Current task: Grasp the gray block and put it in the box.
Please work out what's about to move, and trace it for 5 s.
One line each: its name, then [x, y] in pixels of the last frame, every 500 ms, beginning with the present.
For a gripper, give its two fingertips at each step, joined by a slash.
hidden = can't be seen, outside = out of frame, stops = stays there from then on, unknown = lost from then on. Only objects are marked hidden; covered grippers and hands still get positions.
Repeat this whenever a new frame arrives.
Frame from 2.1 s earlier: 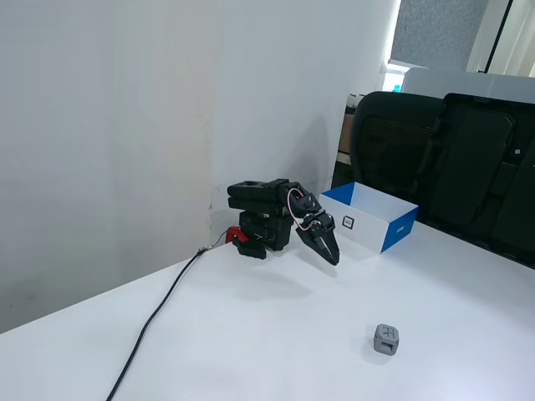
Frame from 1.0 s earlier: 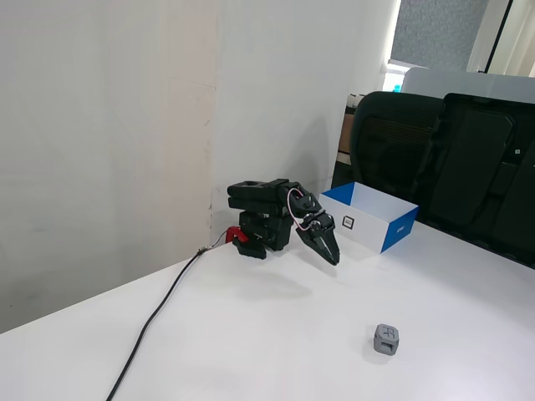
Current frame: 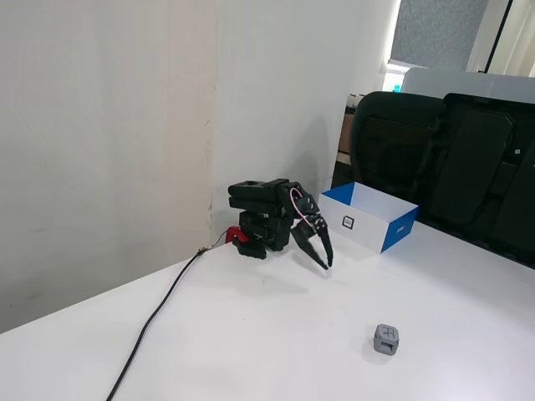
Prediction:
black robot gripper: [327, 269]/[331, 267] [334, 260]/[345, 254] [340, 251]/[359, 241] [343, 261]/[367, 249] [342, 286]/[368, 274] [353, 296]/[379, 281] [358, 307]/[385, 287] [361, 320]/[387, 298] [361, 328]/[388, 306] [363, 335]/[390, 312] [370, 338]/[394, 314]

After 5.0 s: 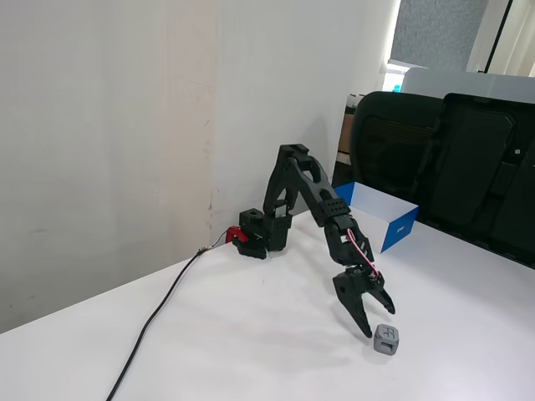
gray block: [386, 339] [386, 339] [386, 341] [386, 342] [381, 341] [366, 327] [363, 305] [368, 271] [373, 239] [369, 212] [361, 184]
black robot gripper: [370, 338]/[394, 314] [375, 348]/[398, 322] [376, 348]/[395, 326] [376, 349]/[393, 330] [372, 346]/[387, 331] [355, 331]/[374, 317] [351, 307]/[373, 297] [357, 274]/[378, 265] [363, 243]/[384, 234] [359, 217]/[377, 207] [352, 188]/[367, 180]

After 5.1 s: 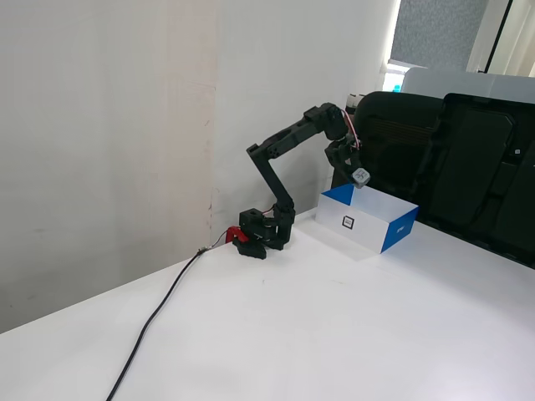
gray block: [359, 178] [349, 172] [358, 177] hidden hidden hidden hidden hidden hidden hidden hidden
black robot gripper: [351, 182]/[364, 175] [342, 176]/[356, 170] [351, 182]/[364, 175] [351, 182]/[369, 176] [366, 183]/[376, 179] [368, 190]/[374, 186] [352, 214]/[357, 211] [340, 240]/[345, 237] [336, 262]/[341, 259] stops

